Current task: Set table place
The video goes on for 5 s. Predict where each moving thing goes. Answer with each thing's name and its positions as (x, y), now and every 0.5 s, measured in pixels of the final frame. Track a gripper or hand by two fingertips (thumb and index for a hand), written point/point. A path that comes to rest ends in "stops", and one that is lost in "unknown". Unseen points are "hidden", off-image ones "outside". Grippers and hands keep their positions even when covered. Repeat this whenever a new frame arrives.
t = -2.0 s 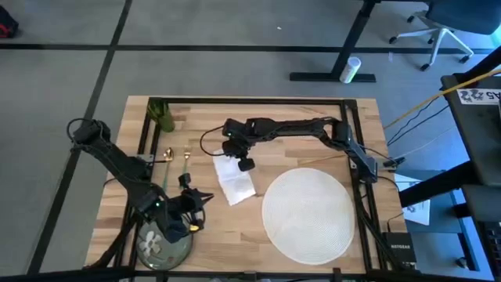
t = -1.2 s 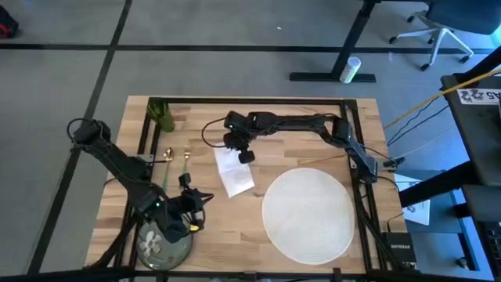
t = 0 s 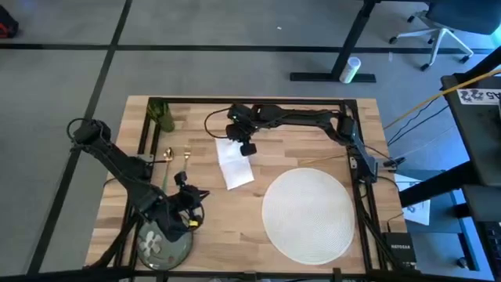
left gripper: (209, 191)/(209, 193) (210, 191)/(209, 193) (210, 187)/(209, 190) (209, 173)/(208, 177) (206, 172)/(205, 175) (208, 166)/(207, 169) (216, 157)/(216, 160) (221, 149)/(220, 152) (226, 142)/(225, 145) (231, 140)/(230, 143) (235, 141)/(234, 144)
right gripper: (231, 139)/(232, 142) (231, 135)/(232, 140) (231, 139)/(234, 149) (229, 161)/(234, 172) (239, 168)/(244, 178) (253, 169)/(256, 177) (256, 170)/(256, 178) (253, 169)/(254, 177) (250, 168)/(251, 177) (247, 170)/(247, 178) (243, 173)/(244, 179)

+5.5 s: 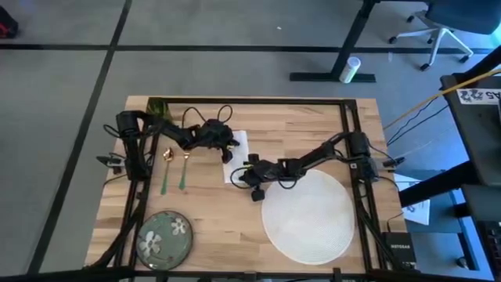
white paper napkin: (236, 157) (234, 154) (233, 150) (234, 150) (234, 150) (234, 158) (235, 166) stops
left gripper: (240, 143)/(239, 146) (236, 150)/(236, 152) (233, 157)/(233, 159) (233, 163)/(232, 166) (232, 170)/(231, 173) (231, 180)/(230, 182) (229, 188)/(229, 191) (226, 189)/(225, 191) (223, 190)/(222, 192) (221, 185)/(220, 187) (220, 170)/(219, 173)
right gripper: (240, 176)/(240, 179) (239, 165)/(240, 168) (239, 154)/(239, 157) (240, 147)/(240, 150) (241, 139)/(241, 142) (239, 144)/(239, 147) (236, 150)/(236, 153) (236, 149)/(236, 152) (236, 148)/(236, 152) (236, 156)/(236, 159) (237, 175)/(238, 178)

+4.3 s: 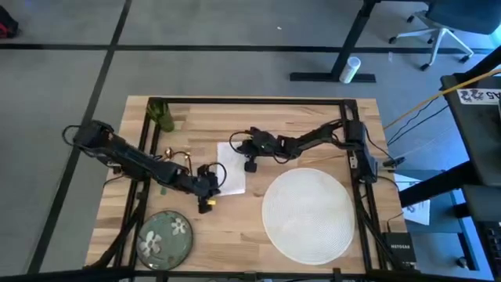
white paper napkin: (231, 168) (231, 168) (232, 168) (232, 170) (231, 173) (228, 178) (224, 180) (220, 180) stops
left gripper: (221, 190)/(220, 193) (220, 176)/(220, 179) (220, 161)/(219, 164) (224, 163)/(223, 165) (227, 167)/(225, 169) (226, 174)/(224, 176) (223, 176)/(222, 179) (219, 175)/(218, 177) (216, 174)/(215, 176) stops
right gripper: (236, 148)/(236, 151) (237, 167)/(237, 170) (238, 186)/(239, 190) (237, 187)/(238, 191) (237, 188)/(238, 191) (237, 187)/(237, 191) (252, 179)/(254, 183) (279, 166)/(281, 172) (303, 155)/(306, 163) (315, 153)/(316, 161) (315, 148)/(315, 157)
passerby's hand: outside outside outside outside outside outside outside outside (15, 71)/(23, 74) (67, 110)/(76, 108) outside

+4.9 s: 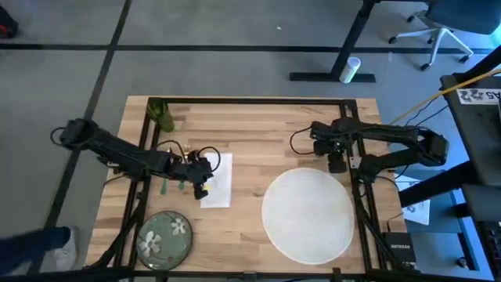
wooden chopsticks: (322, 159) (322, 159) (322, 159) (322, 159) (321, 159) (319, 159) (316, 157) (308, 156) (293, 151) stops
right gripper: (316, 148)/(315, 157) (311, 147)/(311, 156) (307, 147)/(306, 156) (302, 146)/(301, 155) (302, 145)/(303, 154) (307, 149)/(310, 157) (306, 152)/(311, 160) (298, 149)/(301, 155) (287, 141)/(287, 146) (290, 142)/(292, 147) (291, 143)/(294, 147)

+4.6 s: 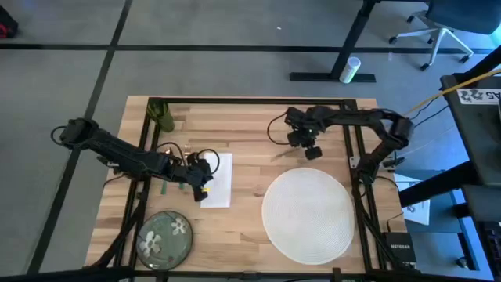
wooden chopsticks: (293, 150) (292, 150) (291, 150) (290, 150) (300, 155) (301, 161) (299, 167) (299, 169) (301, 169) (302, 177) (302, 183)
right gripper: (290, 143)/(294, 147) (291, 143)/(294, 147) (291, 143)/(294, 147) (291, 143)/(294, 147) (295, 152)/(297, 157) (293, 159)/(294, 165) (290, 164)/(292, 170) (291, 167)/(292, 172) (293, 166)/(294, 171) (297, 173)/(297, 178) (299, 179)/(299, 185)

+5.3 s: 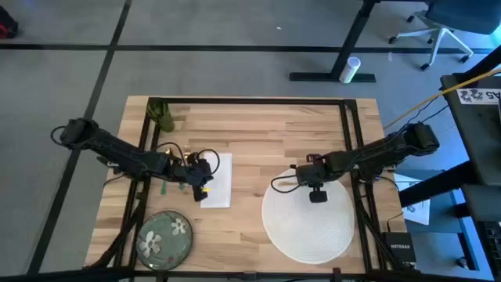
round white placemat: (308, 215) (305, 214) (302, 213) (299, 211) (294, 206) (289, 200) (281, 189) (280, 185) (280, 185) (277, 186) (274, 188)
wooden chopsticks: (302, 183) (303, 183) (305, 183) (305, 182) (305, 177) (303, 174) (302, 170) (301, 168) (301, 168) (300, 169) (298, 171)
right gripper: (299, 180)/(300, 186) (290, 189)/(291, 194) (280, 197)/(283, 202) (272, 195)/(275, 199) (267, 177)/(269, 181) (263, 167)/(265, 171) (262, 153)/(263, 157) (264, 147)/(264, 152) (284, 156)/(287, 162) (290, 171)/(294, 177) (291, 186)/(295, 192)

